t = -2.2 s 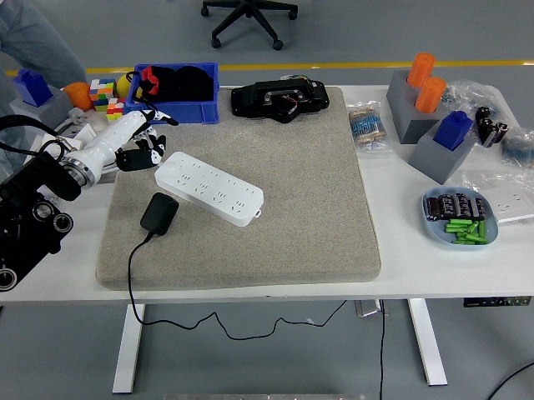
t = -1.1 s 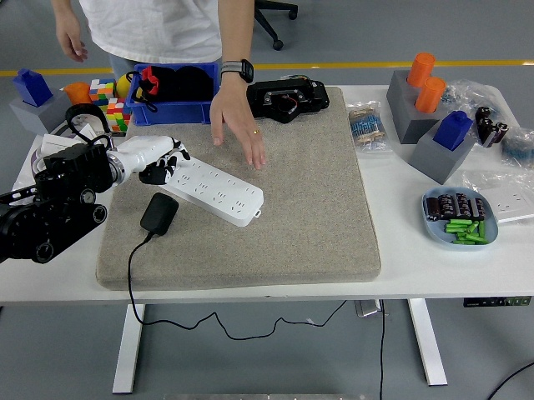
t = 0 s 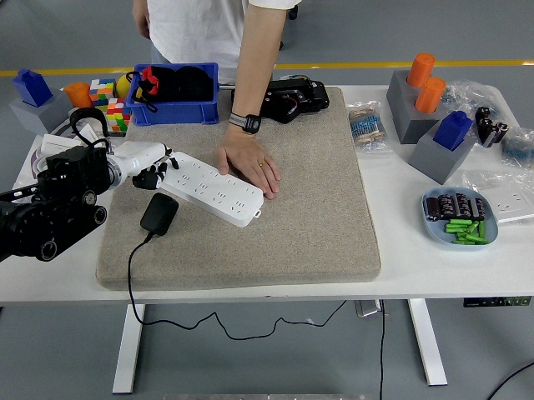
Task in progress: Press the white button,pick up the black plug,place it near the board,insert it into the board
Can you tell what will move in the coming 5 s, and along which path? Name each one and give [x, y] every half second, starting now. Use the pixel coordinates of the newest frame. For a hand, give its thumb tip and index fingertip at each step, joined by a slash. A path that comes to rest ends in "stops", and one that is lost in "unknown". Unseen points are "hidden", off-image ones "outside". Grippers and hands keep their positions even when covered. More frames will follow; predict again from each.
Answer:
black power plug: [159, 214] [159, 214] [159, 214] [159, 214] [159, 214] [159, 214] [159, 214] [160, 216] [164, 217] [166, 211] [172, 195]
white and black robot hand: [164, 164]/[178, 168] [168, 156]/[182, 161] [171, 143]/[186, 146] [179, 164]/[181, 144] [194, 196]/[176, 155] [188, 212]/[170, 167] [173, 227]/[163, 179] [174, 230]/[168, 194] [178, 225]/[174, 195] [181, 220]/[176, 190] [186, 203]/[181, 174]
human hand with watch on the right: [224, 174]/[270, 198] [224, 174]/[270, 198] [224, 172]/[270, 197] [219, 168]/[270, 195] stops
human hand on the left: [146, 33]/[152, 39] [137, 44]/[147, 46] [116, 71]/[117, 74] [112, 91]/[94, 114] [114, 96]/[102, 128] stops

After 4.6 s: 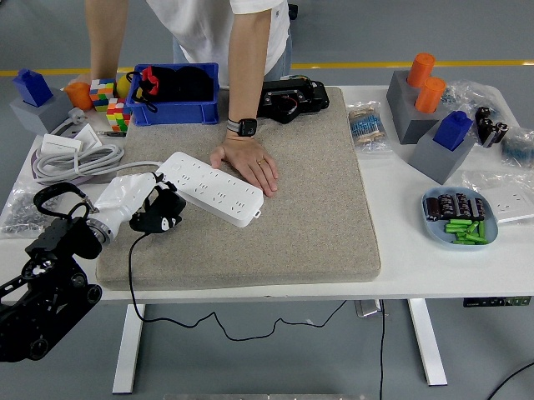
black power plug: [167, 210] [173, 191] [176, 180] [173, 182] [173, 184] [178, 184] [179, 184] [178, 184] stops
white and black robot hand: [181, 218]/[177, 189] [188, 200]/[183, 170] [191, 188]/[185, 159] [187, 190]/[182, 162] [188, 192]/[182, 163] [204, 186]/[185, 140] [205, 186]/[182, 137] [192, 197]/[174, 143] [186, 201]/[173, 146] [190, 195]/[178, 140] [193, 190]/[177, 137]

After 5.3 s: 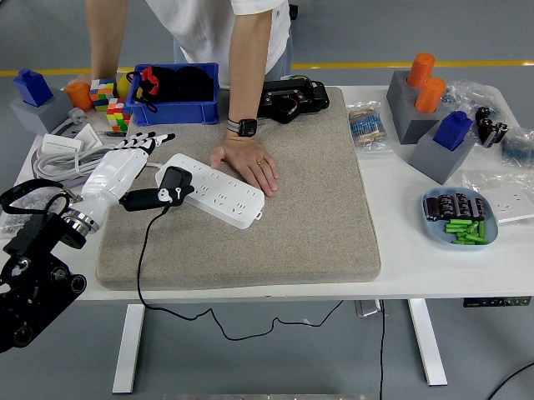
black power plug: [174, 186] [174, 186] [176, 184] [180, 181] [184, 179] stops
white and black robot hand: [194, 188]/[175, 135] [188, 209]/[170, 164] [193, 213]/[172, 169] [200, 212]/[182, 168] [207, 202]/[193, 161] [195, 179]/[178, 139] [170, 148]/[147, 111] [134, 125]/[106, 92] [107, 118]/[76, 90] [99, 118]/[69, 92] [95, 119]/[66, 93]
human hand with watch on the right: [214, 168]/[270, 196] [214, 168]/[270, 196] [215, 168]/[271, 196] [217, 168]/[273, 197] [218, 168]/[274, 197] [186, 113]/[228, 136] [131, 22]/[150, 35] outside outside outside outside

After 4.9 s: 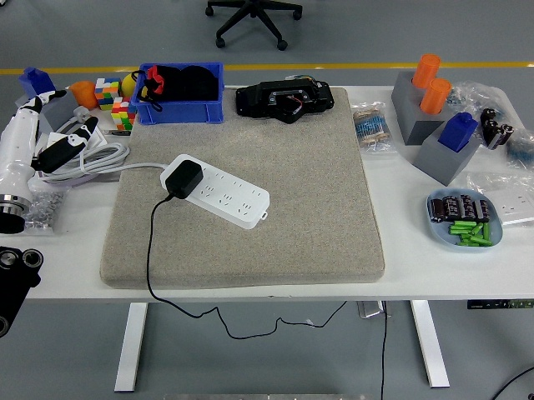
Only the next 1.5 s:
white and black robot hand: [96, 118]/[67, 92] [93, 124]/[65, 100] [94, 126]/[68, 102] [93, 130]/[67, 105]

